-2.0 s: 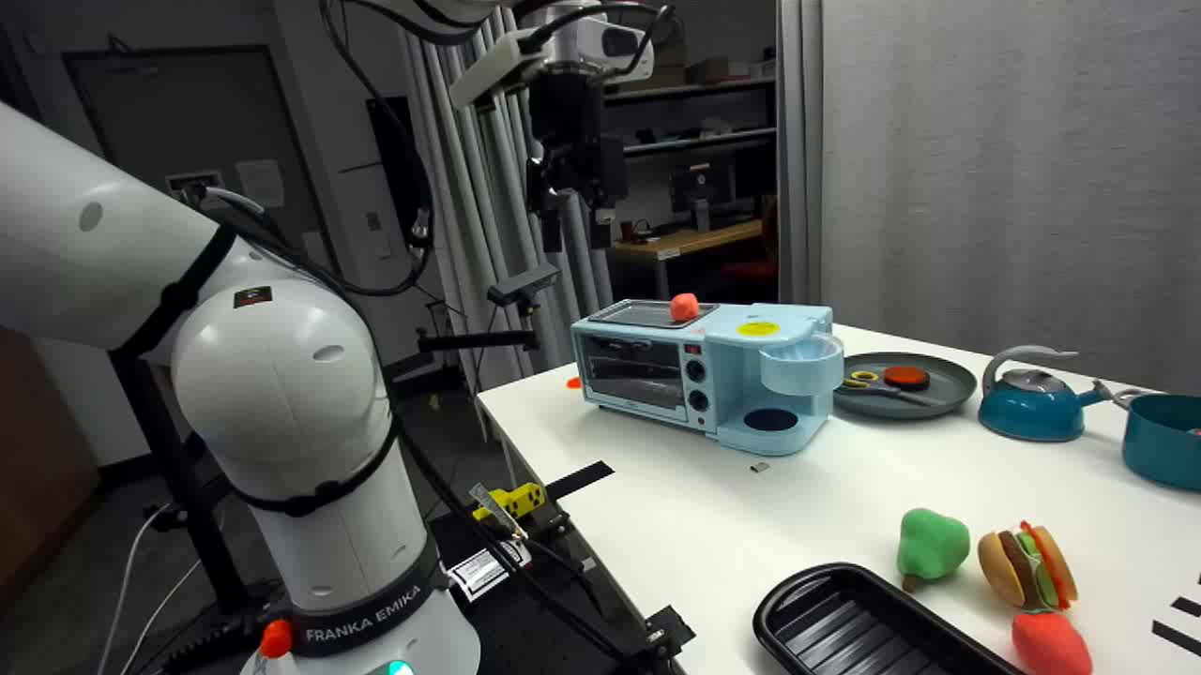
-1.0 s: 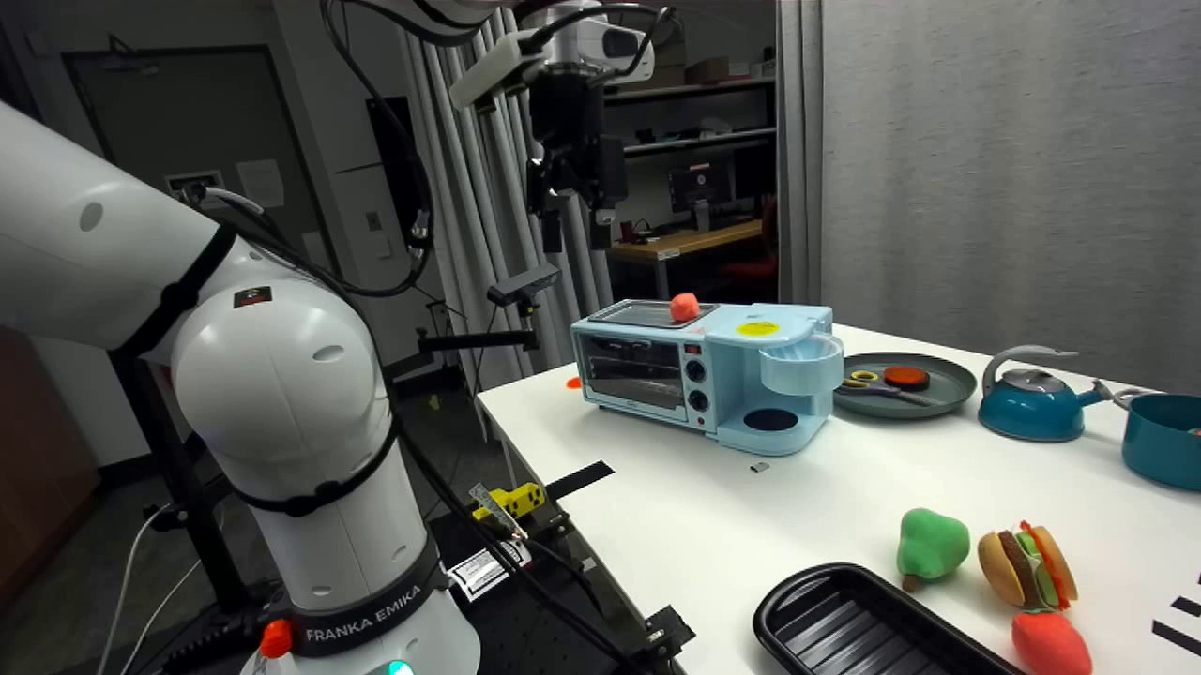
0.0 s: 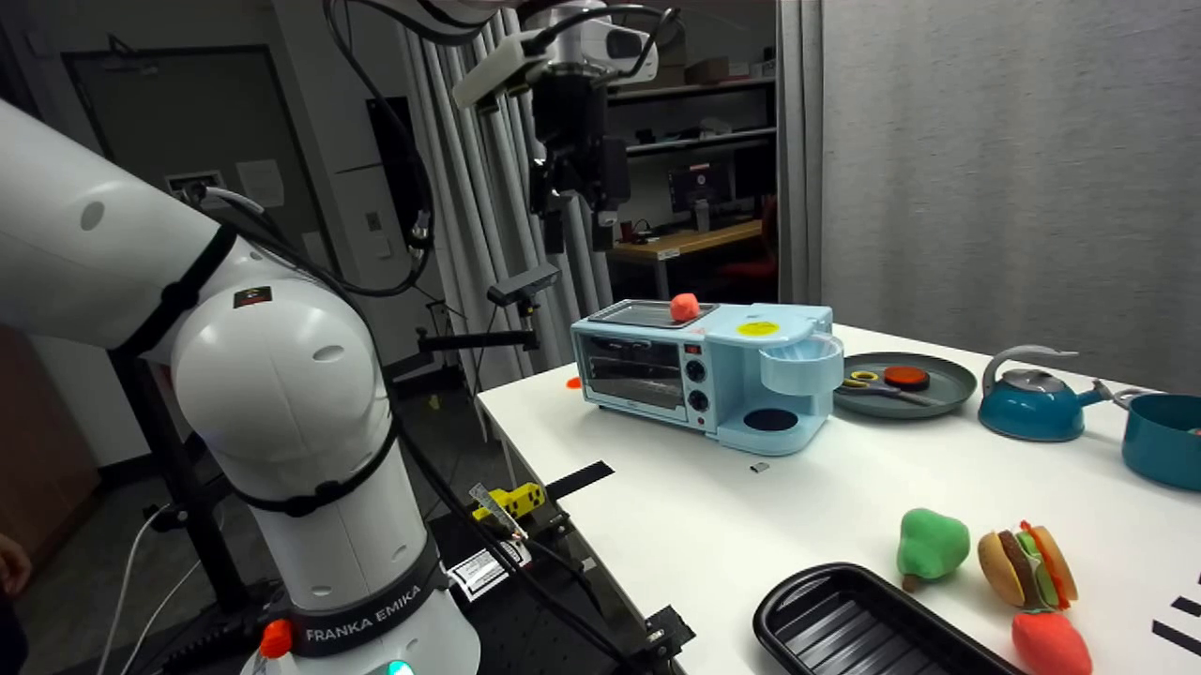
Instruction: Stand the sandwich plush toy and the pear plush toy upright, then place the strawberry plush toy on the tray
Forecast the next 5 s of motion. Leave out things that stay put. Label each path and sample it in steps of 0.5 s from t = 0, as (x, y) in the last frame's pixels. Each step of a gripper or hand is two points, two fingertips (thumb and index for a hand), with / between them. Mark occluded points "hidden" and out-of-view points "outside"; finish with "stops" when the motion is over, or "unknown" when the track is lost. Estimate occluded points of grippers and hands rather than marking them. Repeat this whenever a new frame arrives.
human hand on the left: outside (6, 336)/(53, 336) (6, 324)/(49, 319) outside outside (66, 375)/(117, 395) (29, 352)/(91, 369) (31, 301)/(75, 309) (86, 351)/(123, 370) (110, 397)/(143, 410) (128, 433)/(159, 446)
human hand on the right: (22, 559)/(15, 591) (31, 554)/(24, 586) (34, 546)/(30, 574) (72, 529)/(82, 553) (95, 514)/(97, 543) (114, 503)/(107, 536) (122, 503)/(109, 536) (123, 505)/(112, 536) (113, 497)/(104, 529) (108, 497)/(100, 528) (103, 499)/(94, 527)
gripper: (601, 250)/(557, 252) (654, 268)/(610, 261) (733, 280)/(683, 272) (732, 282)/(682, 274) (747, 298)/(703, 286) (828, 332)/(791, 311) (881, 354)/(849, 326) (879, 354)/(847, 326) (905, 393)/(872, 361) (955, 444)/(921, 407) (1005, 489)/(969, 445)

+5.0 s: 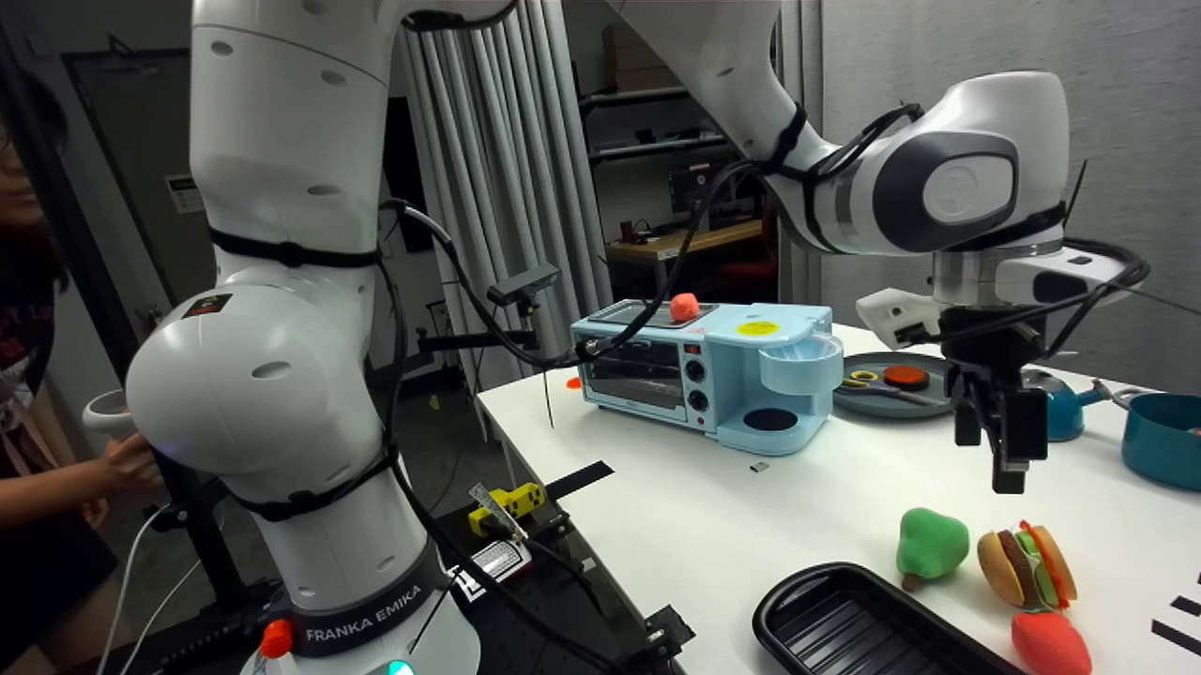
sandwich plush toy: (1026, 568) (1026, 568) (1026, 568) (1026, 568) (1021, 558) (1011, 513) (987, 457) (952, 442) (922, 442) (905, 447) (897, 448)
human hand on the left: (128, 433)/(159, 446) (136, 442)/(162, 461) (143, 463)/(167, 478) (144, 474)/(170, 485) (128, 466)/(162, 477) (110, 462)/(154, 474) (120, 483)/(159, 499) (129, 500)/(158, 527) (132, 509)/(158, 542) (144, 507)/(170, 541) (160, 502)/(185, 534)
human hand on the right: (103, 499)/(94, 527) outside outside (94, 491)/(86, 514) (101, 494)/(91, 519) (111, 499)/(98, 525) outside (128, 476)/(120, 501) (129, 477)/(126, 503) (133, 474)/(133, 501) (135, 470)/(135, 497)
gripper: (1005, 489)/(969, 445) (1022, 527)/(985, 479) (1030, 559)/(992, 508) (1030, 578)/(994, 525) (1032, 576)/(1006, 536) (1005, 534)/(991, 490) (992, 476)/(991, 427) (927, 467)/(943, 420) (900, 468)/(927, 425) (888, 464)/(924, 428) (879, 454)/(914, 422)

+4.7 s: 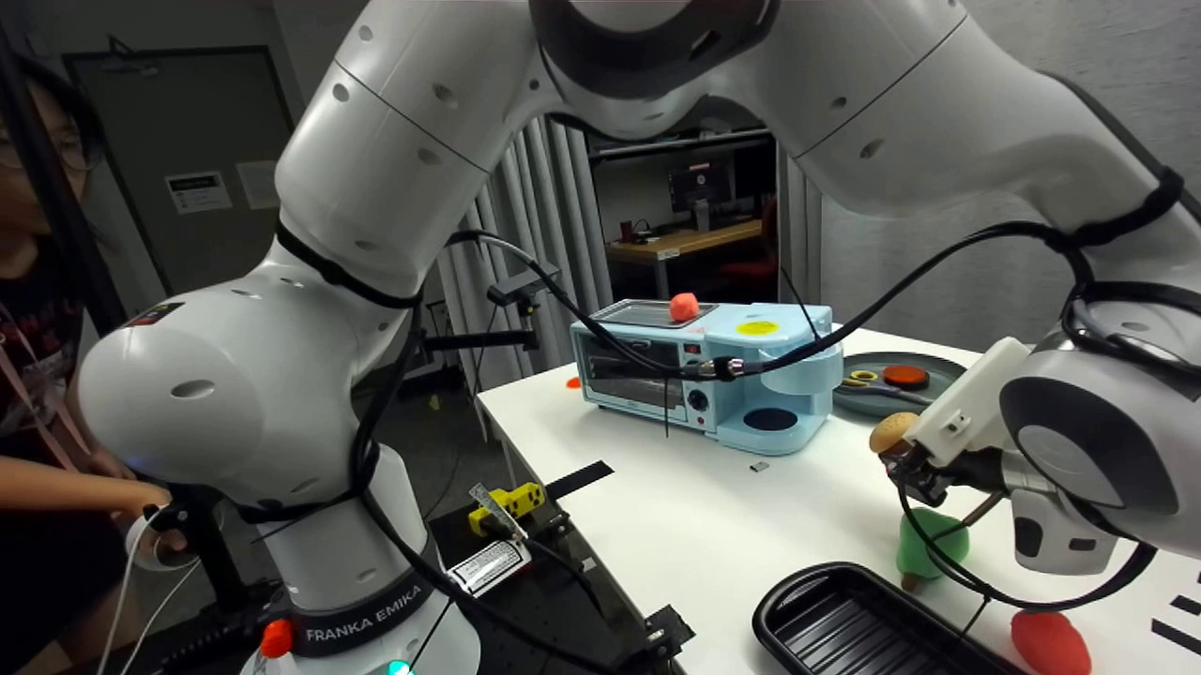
sandwich plush toy: (903, 444) (892, 451) (885, 462) (909, 489) (921, 493) stops
green pear plush toy: (931, 546) (931, 546) (932, 546) (941, 553) (959, 562) stops
human hand on the left: (156, 504)/(182, 538) (163, 499)/(188, 531) (168, 494)/(192, 525) (160, 486)/(183, 517) (134, 460)/(162, 488) (126, 436)/(151, 460) (103, 419)/(142, 441) (97, 423)/(140, 443) (90, 428)/(138, 442) (71, 420)/(122, 425) (31, 408)/(76, 410)
human hand on the right: (135, 471)/(135, 497) (135, 470)/(135, 497) (135, 469)/(135, 497) (136, 473)/(134, 501) (139, 489)/(127, 518) (140, 488)/(124, 518) stops
gripper: (885, 460)/(921, 426) (871, 454)/(903, 423) (864, 470)/(895, 440) (875, 479)/(913, 438) (892, 491)/(920, 445) (920, 481)/(923, 431) (957, 496)/(925, 448) (976, 534)/(924, 487) (952, 557)/(901, 507) (969, 575)/(912, 526) (958, 564)/(901, 519)

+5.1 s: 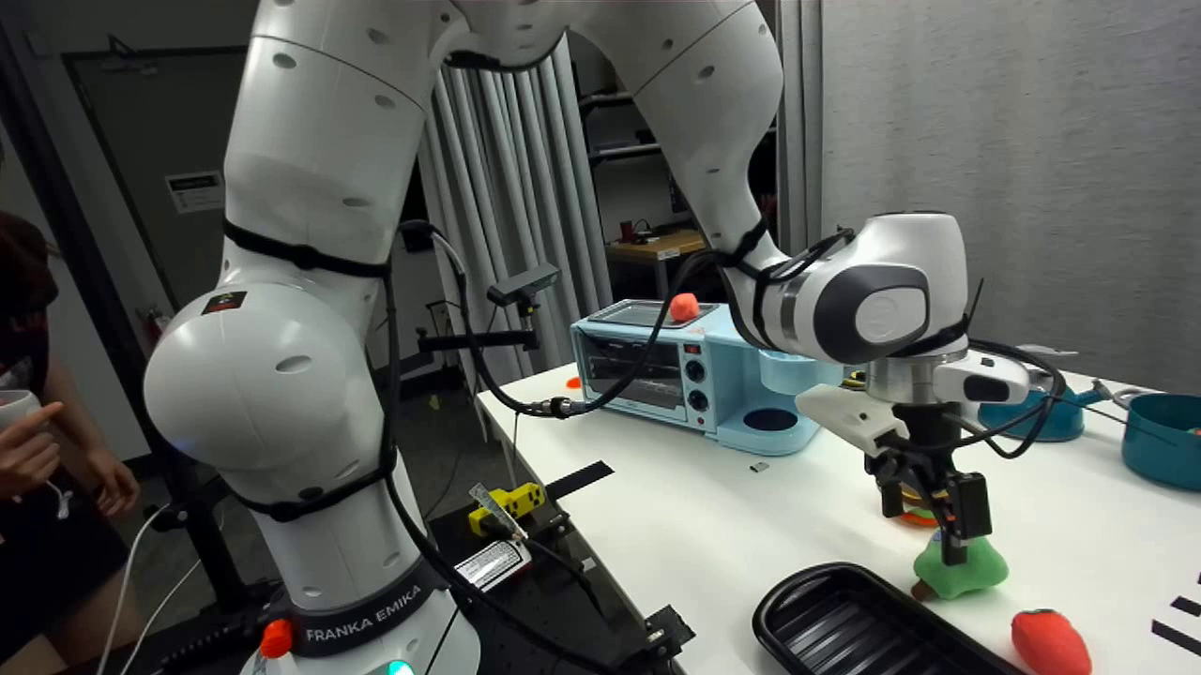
green pear plush toy: (959, 562) (959, 562) (959, 562) (959, 562) (964, 564) (981, 556) (1006, 525) (998, 500) (947, 523) (928, 564) (946, 579)
human hand on the left: (19, 405)/(60, 407) (54, 434)/(107, 431) (73, 450)/(128, 452) (90, 455)/(143, 458) (99, 450)/(150, 456) (111, 431)/(156, 444) (150, 414)/(184, 431) (187, 420)/(214, 438) (204, 452)/(231, 469) (206, 464)/(233, 481) (206, 467)/(233, 484)
human hand on the right: (135, 482)/(116, 514) (139, 478)/(122, 510) (141, 480)/(126, 512) (142, 483)/(128, 514) (143, 486)/(129, 517) (143, 490)/(130, 522) (145, 497)/(132, 528) (144, 504)/(130, 534) (141, 509)/(125, 539) stops
gripper: (951, 560)/(895, 516) (947, 566)/(891, 521) (956, 568)/(900, 523) (957, 580)/(901, 534) (971, 581)/(934, 550) (979, 580)/(966, 570) (1027, 573)/(1012, 568) (999, 495)/(983, 495) (937, 530)/(923, 528) (925, 571)/(909, 568) (944, 583)/(927, 579)

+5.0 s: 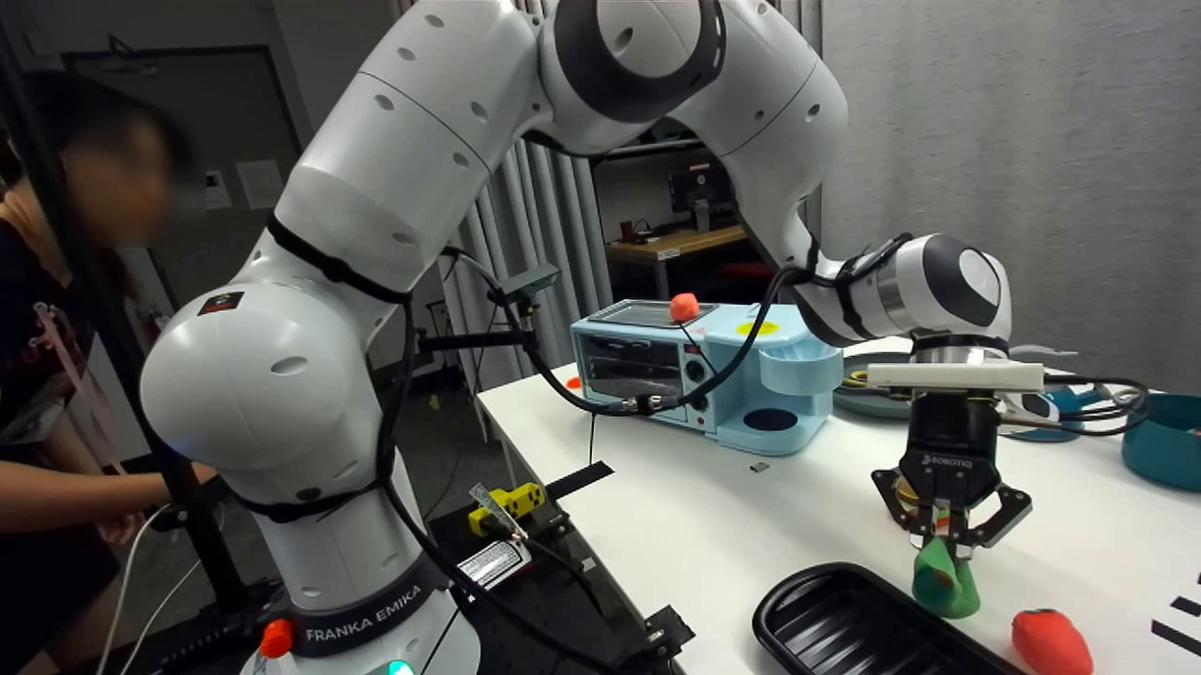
human hand on the left: (206, 467)/(233, 484) (207, 475)/(233, 492) (210, 489)/(236, 506) (212, 488)/(239, 506) (205, 475)/(233, 493) (190, 442)/(218, 460) (178, 420)/(206, 439) (176, 441)/(203, 458) (162, 461)/(188, 479) (153, 477)/(177, 497) (162, 482)/(186, 501)
gripper: (944, 583)/(927, 579) (969, 582)/(951, 578) (943, 587)/(926, 582) (968, 593)/(904, 572) (998, 590)/(892, 555) (1030, 572)/(919, 541) (1056, 506)/(943, 485) (1088, 495)/(971, 476) (1102, 551)/(980, 522) (1130, 602)/(995, 561) (1153, 619)/(1011, 576)

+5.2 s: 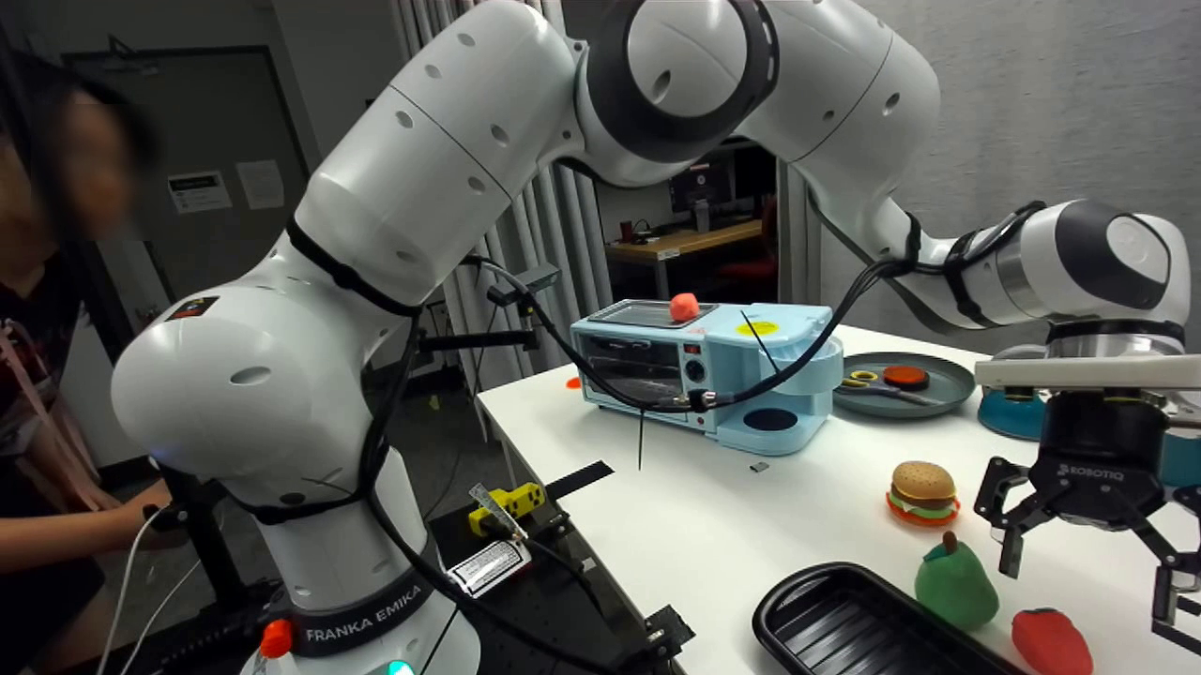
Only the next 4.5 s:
red strawberry plush toy: (1051, 645) (1051, 645) (1051, 645) (1056, 647) (1063, 649) (1069, 646) (1072, 632) (1070, 619) (993, 629) (942, 634)
human hand on the left: (165, 484)/(190, 502) (182, 501)/(213, 510) (198, 519)/(236, 517) (203, 524)/(243, 523) (204, 524)/(245, 527) (192, 516)/(233, 523) (156, 487)/(194, 502) (118, 462)/(154, 483) (71, 478)/(112, 502) (56, 487)/(111, 508)
gripper: (1154, 620)/(1012, 577) (1152, 635)/(1013, 590) (1124, 654)/(993, 606) (1120, 673)/(991, 624) outside/(1005, 638) outside/(1034, 663) outside/(1063, 665) (1086, 648)/(1058, 637) (1003, 659)/(979, 647) (954, 668)/(924, 649)

